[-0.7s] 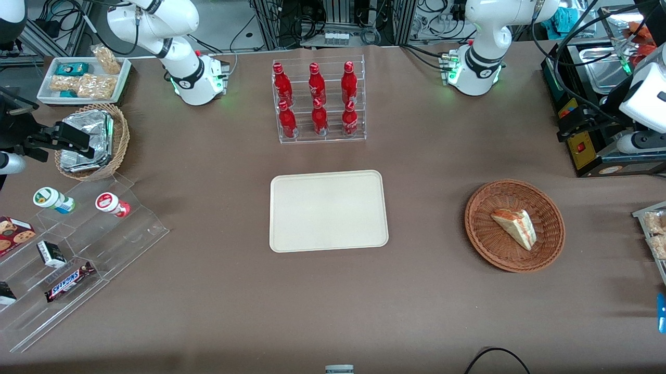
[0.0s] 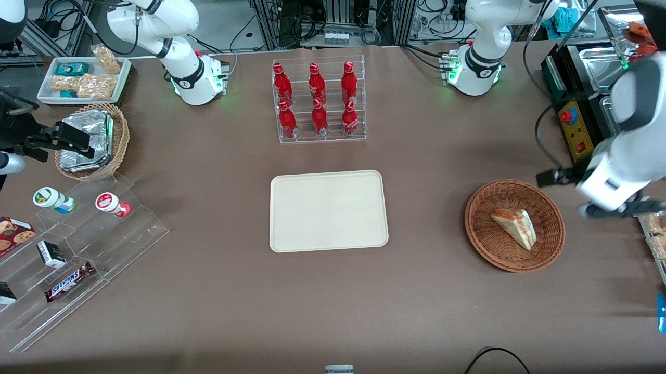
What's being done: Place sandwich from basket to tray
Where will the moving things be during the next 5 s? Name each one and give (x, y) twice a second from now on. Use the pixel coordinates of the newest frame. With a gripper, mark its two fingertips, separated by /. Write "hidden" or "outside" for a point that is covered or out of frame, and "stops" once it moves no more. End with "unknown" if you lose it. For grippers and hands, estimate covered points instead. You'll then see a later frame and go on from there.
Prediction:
wrapped triangular sandwich: (516, 226) (516, 226) (516, 226) (516, 225) (517, 219) (482, 215) (415, 214) (348, 213) (334, 213) (329, 212) (325, 210)
gripper: (540, 184)/(579, 180) (523, 213)/(554, 206) (520, 224)/(540, 204) (511, 233)/(525, 211) (514, 216)/(519, 207) (489, 206)/(493, 204) (407, 198)/(412, 198) (345, 197)/(349, 196) (330, 200)/(334, 200) (326, 201)/(330, 200) (322, 199)/(327, 198)

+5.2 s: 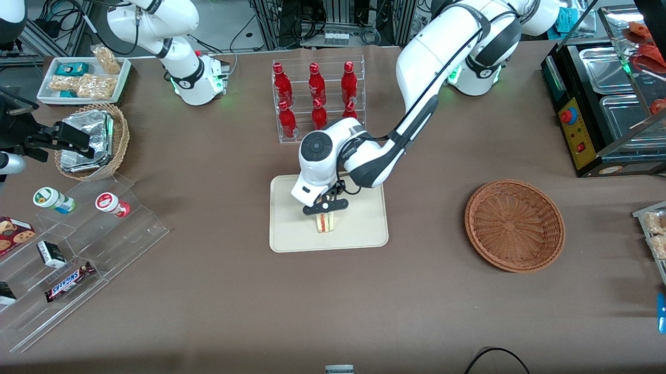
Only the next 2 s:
gripper: (316, 200)/(330, 198) (327, 187)/(359, 178) (384, 196)/(417, 186) (467, 170)/(505, 167) (537, 148)/(579, 150)

